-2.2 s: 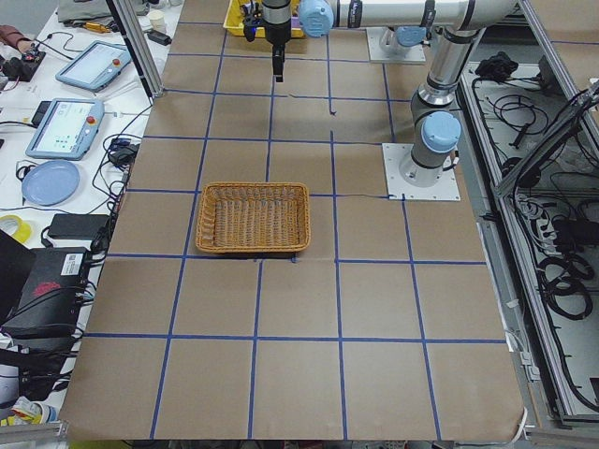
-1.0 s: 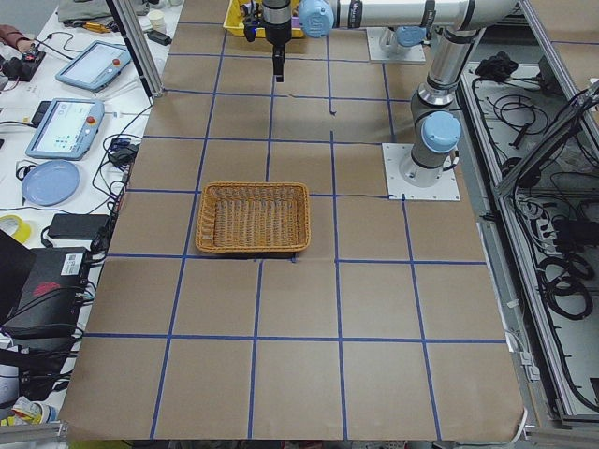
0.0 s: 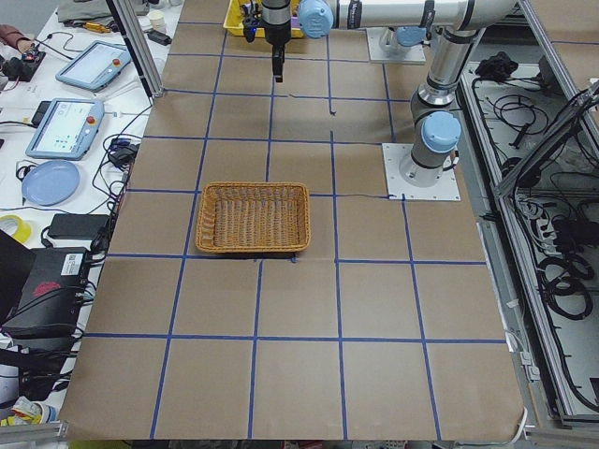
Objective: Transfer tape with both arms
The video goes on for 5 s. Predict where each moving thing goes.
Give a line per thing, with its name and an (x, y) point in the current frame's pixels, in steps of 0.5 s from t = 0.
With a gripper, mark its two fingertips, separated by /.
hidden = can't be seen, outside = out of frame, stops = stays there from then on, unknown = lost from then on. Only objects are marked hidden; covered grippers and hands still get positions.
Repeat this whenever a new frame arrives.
robot's right gripper: outside outside outside outside outside outside (277, 3)/outside (283, 14)/(281, 5) (279, 8)/(278, 5) outside outside

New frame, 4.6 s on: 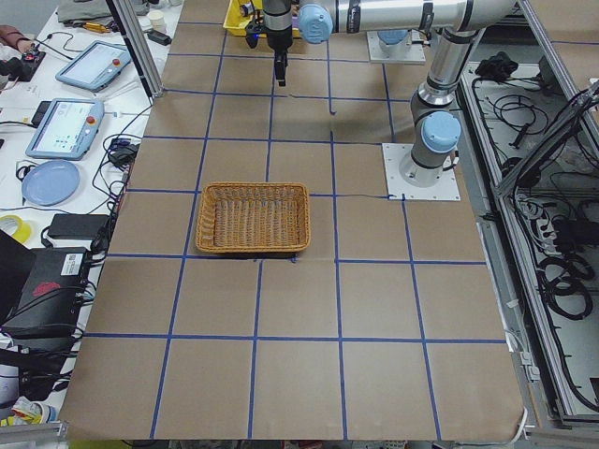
robot's left gripper: (283, 86)/(285, 67) (283, 86)/(284, 68) (282, 86)/(284, 67) (283, 87)/(284, 68) (283, 87)/(284, 68) (283, 87)/(284, 68) (287, 77)/(288, 59) (294, 86)/(295, 69) (296, 99)/(297, 82) (295, 108)/(296, 91) (293, 109)/(294, 100)
robot's right gripper: outside (253, 8)/(252, 5) (266, 51)/(266, 48) (290, 79)/(289, 77) (296, 90)/(294, 85) (280, 70)/(276, 57) (268, 12)/outside outside stops

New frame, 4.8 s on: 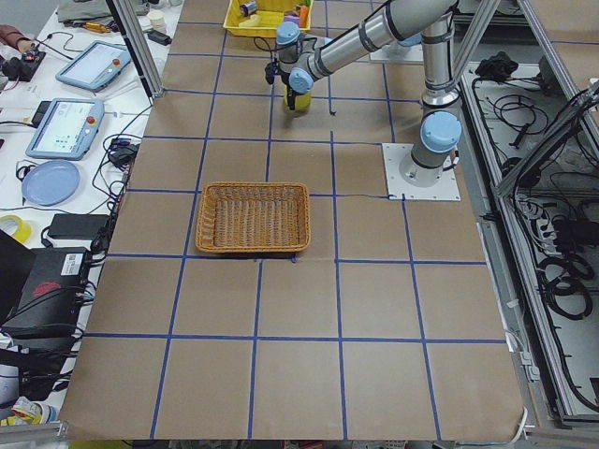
yellow tape roll: (297, 95) (289, 97) (278, 117) (263, 150) (255, 179) (259, 201) (261, 216) stops
robot's left gripper: (293, 109)/(294, 94) (292, 107)/(292, 102) (272, 120)/(272, 116) (254, 161)/(254, 156) (253, 199)/(254, 194) (258, 223)/(259, 217) (254, 233)/(256, 224) (232, 194)/(239, 172) (250, 127)/(252, 106) (272, 92)/(275, 72) (277, 85)/(281, 67)

